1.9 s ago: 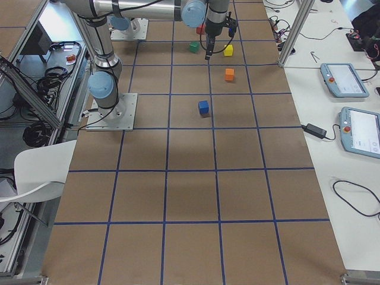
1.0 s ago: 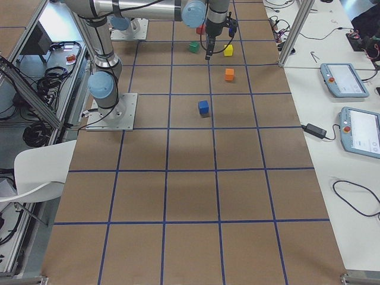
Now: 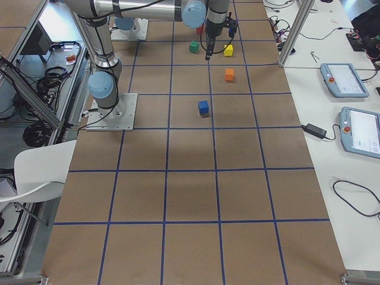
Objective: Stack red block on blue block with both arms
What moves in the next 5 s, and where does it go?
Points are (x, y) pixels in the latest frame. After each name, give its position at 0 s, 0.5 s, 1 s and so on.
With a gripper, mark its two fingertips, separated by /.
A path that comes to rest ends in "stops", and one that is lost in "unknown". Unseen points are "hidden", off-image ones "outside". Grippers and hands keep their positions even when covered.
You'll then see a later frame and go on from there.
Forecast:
red block: (201, 28) (201, 27) (202, 26) hidden hidden hidden (206, 49) (206, 54) (207, 59) stops
robot's left gripper: (207, 6)/(205, 13) (204, 16)/(203, 23) (201, 23)/(199, 30) (204, 25)/(202, 29) (211, 21)/(210, 25) (212, 34)/(212, 39) (207, 49)/(207, 54) (208, 55)/(208, 61) (216, 39)/(215, 47) (215, 6)/(213, 13) outside
robot's right gripper: (208, 47)/(207, 59) (208, 47)/(207, 59) (208, 47)/(207, 59) (208, 47)/(207, 59) (208, 47)/(207, 59) (208, 47)/(207, 59) (209, 47)/(207, 59) (209, 48)/(207, 60) (209, 49)/(208, 61) (210, 53)/(209, 65) (217, 57)/(216, 68)

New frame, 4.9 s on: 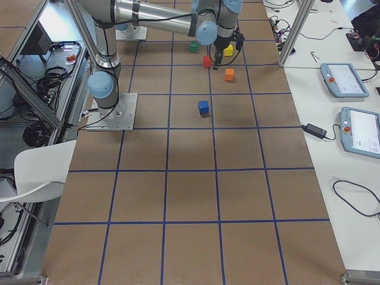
red block: (207, 62) (207, 62) (207, 62) (207, 62) (207, 62) (207, 62) (207, 63) (210, 66) (214, 70) (213, 78) (209, 89)
robot's right gripper: (216, 57)/(215, 69) (216, 51)/(217, 62) (215, 49)/(214, 60) (211, 49)/(211, 59) (209, 51)/(209, 61) (206, 55)/(207, 64) (206, 58)/(207, 64) (210, 55)/(210, 61) (215, 61)/(214, 68) (214, 74)/(213, 81) (209, 86)/(209, 94)

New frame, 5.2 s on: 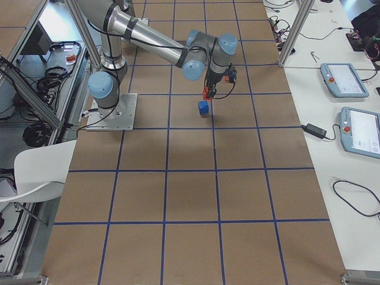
red block: (208, 93) (207, 97) (206, 100) (205, 101) stops
robot's right gripper: (207, 90)/(207, 97) (206, 95)/(207, 103) (205, 96)/(207, 104) (204, 96)/(206, 104) (202, 98)/(203, 105) (201, 97)/(203, 104) (201, 97)/(203, 105) (201, 95)/(204, 106) (208, 89)/(212, 101) (215, 71)/(217, 84) (214, 54)/(216, 67)

